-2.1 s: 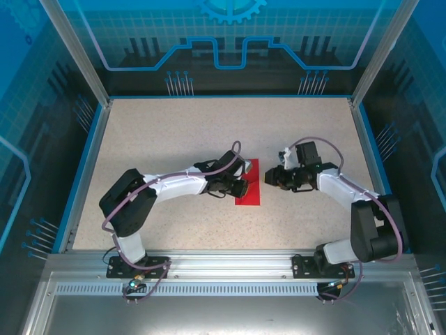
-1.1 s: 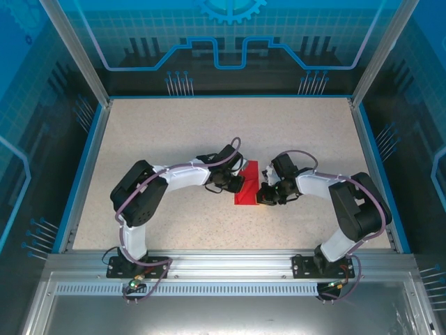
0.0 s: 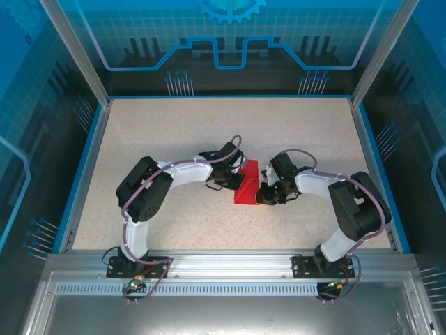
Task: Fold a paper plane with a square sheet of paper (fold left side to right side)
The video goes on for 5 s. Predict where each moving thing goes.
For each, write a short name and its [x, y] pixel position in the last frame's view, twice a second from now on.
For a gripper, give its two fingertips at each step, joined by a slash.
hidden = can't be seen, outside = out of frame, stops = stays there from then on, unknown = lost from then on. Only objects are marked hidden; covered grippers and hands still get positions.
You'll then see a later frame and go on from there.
robot's left gripper: [237, 185]/[237, 185] [237, 186]/[237, 186] [237, 187]/[237, 187] [237, 187]/[237, 187] [237, 187]/[237, 187] [238, 187]/[238, 187] [236, 186]/[241, 188] [239, 191]/[244, 193] [243, 198]/[247, 199] [241, 202]/[245, 203] [240, 204]/[243, 204]
robot's right gripper: [257, 202]/[257, 202] [257, 202]/[257, 202] [251, 189]/[251, 189] [245, 182]/[245, 182] [246, 185]/[246, 185] [249, 187]/[249, 187] stops

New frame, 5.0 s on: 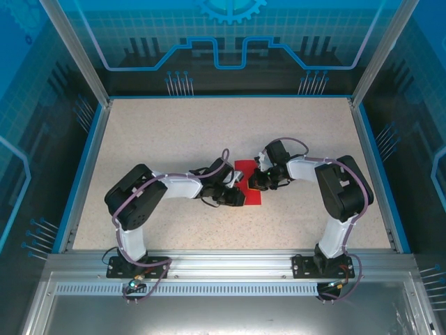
robot's right gripper: [249, 188]/[249, 188] [249, 188]/[249, 188] [249, 188]/[249, 188] [250, 187]/[250, 187] [244, 195]/[244, 195] [245, 197]/[245, 197] [250, 192]/[250, 192] [258, 186]/[258, 186] [266, 180]/[266, 180] [254, 182]/[254, 182] [255, 184]/[255, 184]

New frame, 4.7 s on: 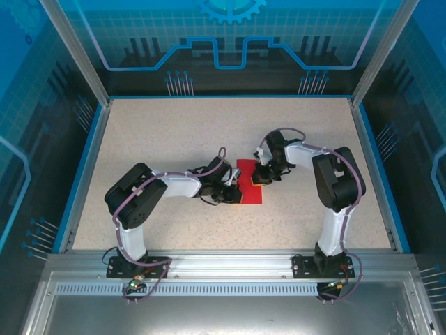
robot's left gripper: [240, 201]/[240, 201] [240, 201]/[240, 201] [240, 201]/[240, 201] [240, 201]/[240, 201] [240, 201]/[240, 201] [245, 197]/[245, 197] [246, 197]/[246, 197] [241, 201]/[242, 201] [229, 202]/[236, 202] [236, 182]/[246, 181] [241, 182]/[243, 182]
robot's right gripper: [253, 184]/[253, 184] [257, 184]/[257, 184] [261, 182]/[261, 182] [268, 177]/[268, 177] [256, 186]/[256, 186] [256, 186]/[256, 186] [256, 186]/[256, 186] [256, 186]/[256, 186] [252, 178]/[259, 178] [261, 177]/[273, 177] [257, 179]/[269, 179]

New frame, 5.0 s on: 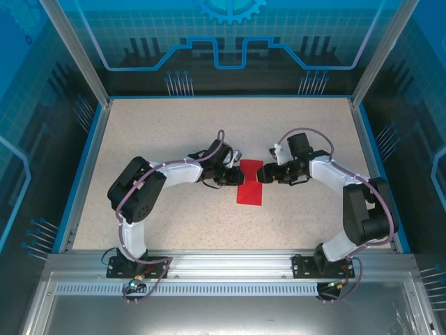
red paper sheet: [250, 182] [249, 181] [249, 182] [248, 161] [239, 152] [230, 154] [221, 162] [213, 171] [215, 180] [220, 185] [221, 184]
robot's left gripper: [241, 182]/[243, 182] [238, 183]/[238, 183] [236, 182]/[240, 182] [218, 172]/[232, 169] [225, 160]/[233, 160] [231, 163]/[233, 164] [232, 172]/[232, 172] [211, 182]/[211, 182] [216, 193]/[217, 193] [222, 194]/[226, 196] [231, 190]/[241, 192]
robot's right gripper: [258, 179]/[269, 179] [254, 177]/[263, 180] [252, 182]/[255, 183] [255, 164]/[255, 164] [248, 153]/[248, 153] [243, 155]/[243, 155] [263, 148]/[273, 148] [291, 153]/[307, 160] [290, 156]/[307, 163] [289, 159]/[305, 167] [272, 170]/[288, 175]

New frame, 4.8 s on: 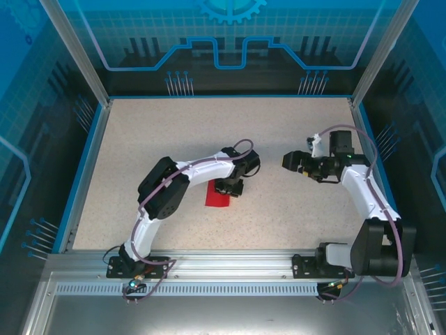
red paper sheet: [220, 184] [223, 184] [226, 184] [227, 184] [227, 184] [229, 184] [231, 184] stops
robot's left gripper: [222, 193]/[230, 195] [223, 181]/[236, 180] [207, 186]/[220, 182] [209, 188]/[222, 184] [213, 191]/[223, 188] [216, 190]/[220, 189] [219, 192]/[219, 192] [223, 190]/[223, 190] [224, 191]/[224, 190] [222, 193]/[224, 192] [221, 176]/[223, 175]
robot's right gripper: [282, 163]/[298, 170] [256, 174]/[271, 176] [233, 166]/[243, 166] [230, 169]/[241, 168] [231, 169]/[240, 167] [230, 169]/[240, 167] [234, 171]/[247, 166] [230, 215]/[241, 200] [225, 209]/[233, 196] [228, 202]/[228, 202] [228, 204]/[228, 204]

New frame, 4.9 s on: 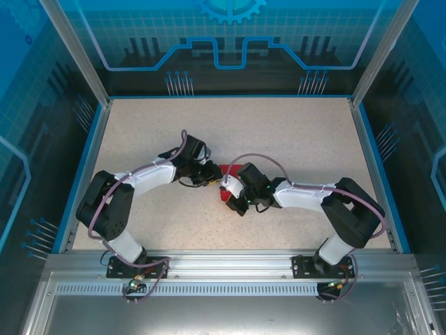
robot's left gripper: [218, 180]/[222, 178] [232, 174]/[233, 174] [235, 177]/[235, 177] [236, 178]/[236, 178] [237, 178]/[237, 178] [237, 178]/[237, 178] [237, 178]/[237, 178] [237, 178]/[237, 178] [237, 178]/[237, 178] [235, 178]/[237, 178] [226, 175]/[228, 174]
robot's right gripper: [228, 203]/[228, 203] [229, 204]/[229, 204] [233, 198]/[233, 198] [240, 193]/[240, 193] stops

